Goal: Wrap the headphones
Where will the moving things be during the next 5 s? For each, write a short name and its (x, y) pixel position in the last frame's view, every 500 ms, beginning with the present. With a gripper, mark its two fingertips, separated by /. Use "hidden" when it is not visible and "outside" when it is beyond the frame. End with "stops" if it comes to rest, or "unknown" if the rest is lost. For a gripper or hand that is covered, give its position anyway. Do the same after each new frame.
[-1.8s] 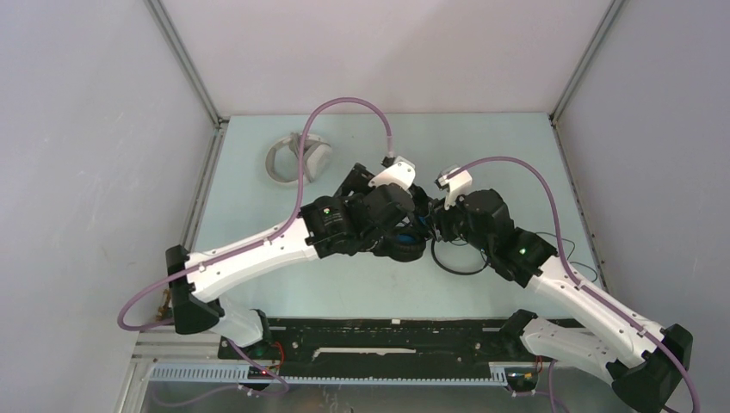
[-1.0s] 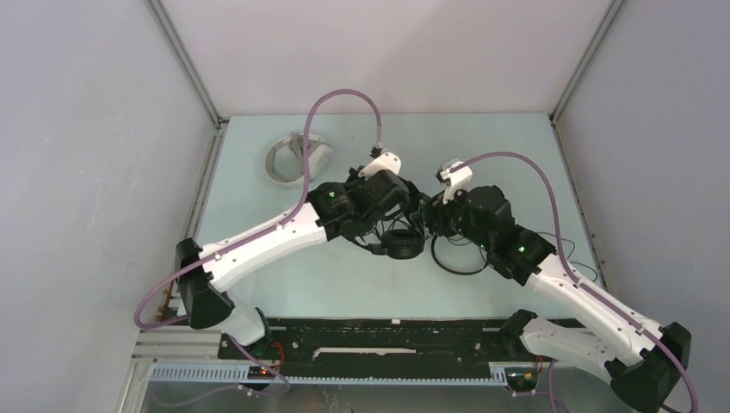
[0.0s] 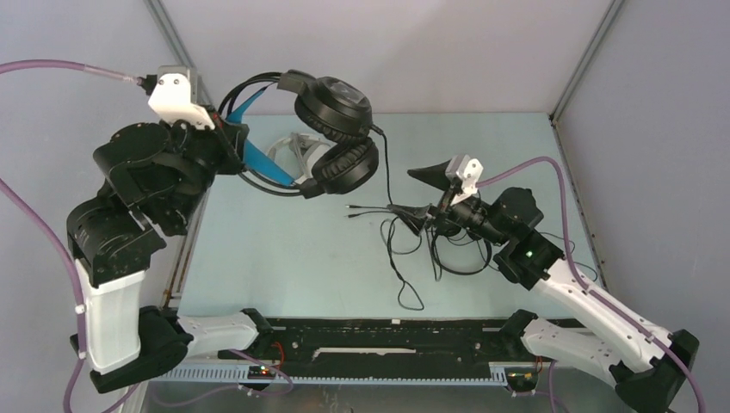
black and blue wired headphones: (303, 133) (309, 124) (311, 114) (279, 92) (267, 88) (260, 86) (269, 99) (269, 101) (299, 112) (320, 123) (324, 124)
robot's left gripper: (249, 124)/(249, 124) (274, 134)/(274, 134) (251, 110)/(251, 110) (207, 92)/(207, 92) (198, 93)/(198, 93) (188, 92)/(188, 92) (200, 104)/(200, 104) (183, 103)/(183, 103) (238, 107)/(238, 107) (269, 113)/(269, 113) (273, 112)/(273, 112)
robot's right gripper: (388, 203)/(406, 172) (361, 185)/(368, 174) (385, 137)/(388, 135) (425, 128)/(436, 122) (481, 103)/(500, 102) (508, 99)/(514, 100) (508, 127)/(508, 127) (503, 114)/(516, 118) (398, 155)/(408, 134) (362, 196)/(365, 166) (353, 207)/(355, 186)

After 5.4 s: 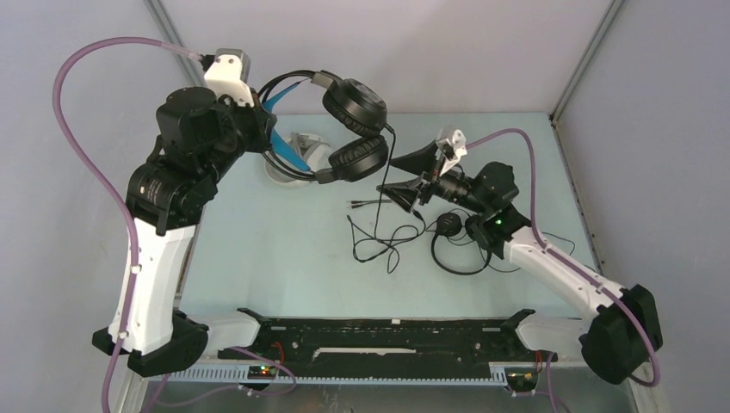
black and blue wired headphones: (325, 127) (326, 127) (333, 131) (340, 135) (352, 150) (372, 179) (384, 205) (382, 226) (361, 207) (363, 212) (368, 223)
robot's left gripper: (273, 116)/(273, 116) (273, 116)/(273, 116) (283, 119)/(283, 119) (299, 121)/(299, 121) (317, 131)/(317, 131) (353, 160)/(353, 160) (372, 191)/(372, 191) (353, 194)/(353, 194) (322, 172)/(322, 172) (326, 170)/(326, 170) (340, 179)/(340, 179)
robot's right gripper: (377, 185)/(388, 162) (370, 208)/(377, 180) (366, 211)/(371, 189) (369, 215)/(371, 210) (379, 196)/(379, 196) (375, 185)/(375, 185) (378, 175)/(378, 175) (395, 168)/(395, 168) (399, 176)/(399, 176) (395, 177)/(395, 177) (393, 176)/(393, 176)

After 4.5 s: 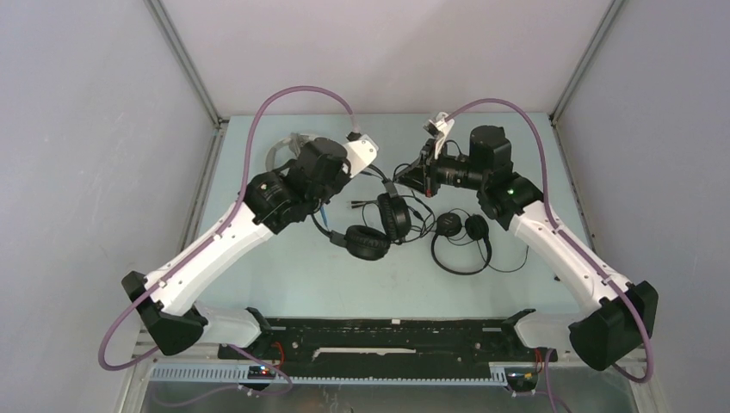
black and blue wired headphones: (364, 212) (368, 224) (366, 220) (361, 209) (352, 192) (343, 174) (332, 158) (325, 146) (325, 146) (318, 131) (302, 116)
robot's left gripper: (327, 172)/(327, 172) (340, 180)/(340, 180) (335, 179)/(335, 179) (323, 172)/(323, 172) (317, 168)/(317, 168) (299, 161)/(299, 161) (276, 154)/(276, 154) (272, 150)/(272, 150) (276, 151)/(276, 151) (266, 141)/(266, 141) (258, 132)/(258, 132)
robot's right gripper: (395, 177)/(395, 177) (393, 175)/(393, 175) (394, 180)/(394, 180) (390, 184)/(390, 184) (379, 188)/(379, 188) (360, 184)/(360, 184) (344, 191)/(344, 190) (341, 209)/(343, 207) (346, 218)/(346, 216) (354, 232)/(354, 232) (366, 242)/(366, 242)

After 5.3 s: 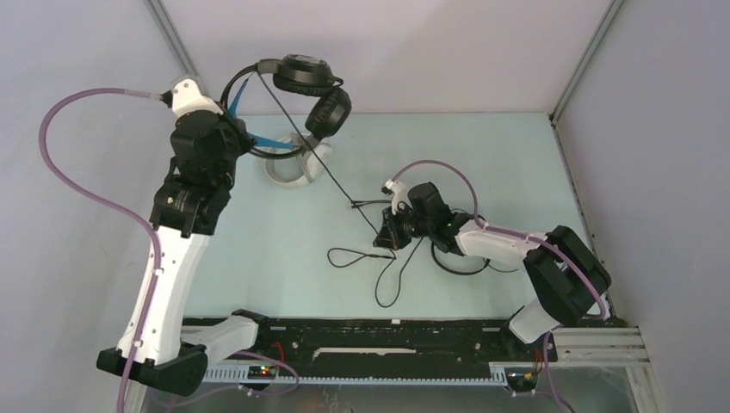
black and blue wired headphones: (290, 106) (287, 101) (294, 98) (302, 99) (306, 98) (312, 99) (314, 101) (318, 104) (328, 114) (330, 123) (322, 116)
robot's left gripper: (240, 121)/(240, 121) (236, 112)/(236, 112) (249, 112)/(249, 112) (259, 113)/(259, 113) (266, 113)/(266, 113) (274, 113)/(274, 113) (281, 123)/(281, 123) (279, 119)/(279, 119) (298, 121)/(298, 121) (292, 128)/(292, 128) (273, 122)/(273, 122)
robot's right gripper: (376, 242)/(376, 242) (380, 228)/(387, 224) (365, 201)/(377, 178) (328, 210)/(337, 187) (328, 209)/(328, 209) (333, 206)/(333, 206) (338, 222)/(339, 221) (346, 229)/(346, 229) (357, 211)/(357, 211) (367, 209)/(367, 209) (364, 209)/(364, 209)

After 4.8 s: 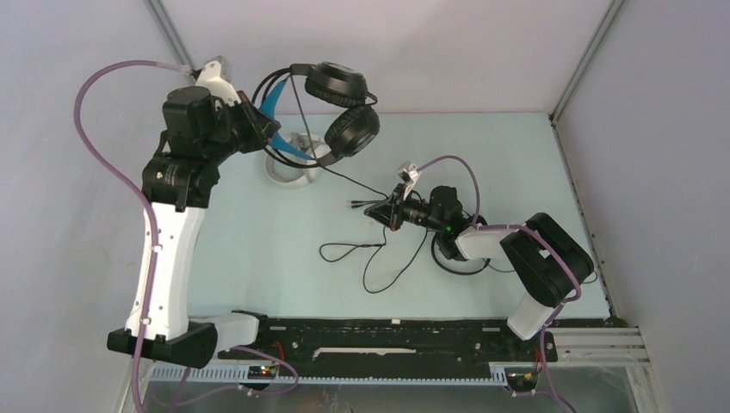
black and blue wired headphones: (319, 115) (329, 119) (345, 149) (356, 193) (357, 211) (355, 209) (350, 208) (352, 202) (351, 189) (348, 165) (353, 152)
robot's left gripper: (277, 123)/(277, 123) (291, 121)/(291, 121) (309, 140)/(309, 140) (325, 168)/(325, 168) (335, 164)/(335, 164) (335, 147)/(335, 147) (330, 148)/(330, 148) (321, 151)/(321, 151) (309, 150)/(309, 150) (301, 149)/(301, 149) (300, 142)/(300, 142)
robot's right gripper: (366, 209)/(366, 209) (365, 206)/(365, 206) (382, 182)/(382, 182) (392, 185)/(392, 185) (400, 208)/(400, 208) (399, 201)/(399, 201) (396, 186)/(396, 186) (381, 185)/(381, 185) (358, 185)/(358, 185) (348, 190)/(349, 188) (339, 199)/(340, 197)

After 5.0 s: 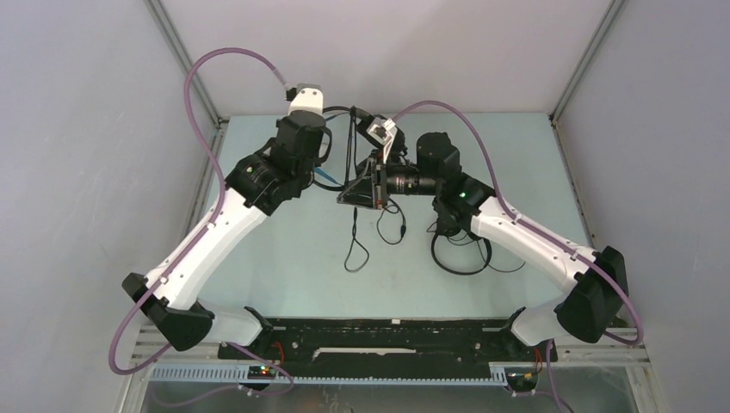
black and blue wired headphones: (354, 151) (354, 146) (351, 138) (339, 130) (324, 115) (303, 94) (271, 69) (238, 53) (227, 50) (234, 55) (249, 66)
robot's left gripper: (300, 141)/(300, 141) (301, 141)/(301, 141) (300, 139)/(300, 139) (292, 136)/(292, 136) (279, 130)/(279, 130) (266, 118)/(266, 118) (235, 93)/(235, 93) (213, 84)/(213, 84) (197, 76)/(197, 76) (205, 79)/(205, 79) (217, 98)/(217, 98)
robot's right gripper: (338, 198)/(338, 198) (332, 196)/(333, 194) (333, 204)/(335, 201) (337, 210)/(338, 208) (345, 220)/(345, 220) (360, 251)/(360, 251) (386, 260)/(386, 260) (397, 253)/(397, 253) (404, 252)/(407, 251) (398, 239)/(411, 232) (391, 239)/(405, 229)

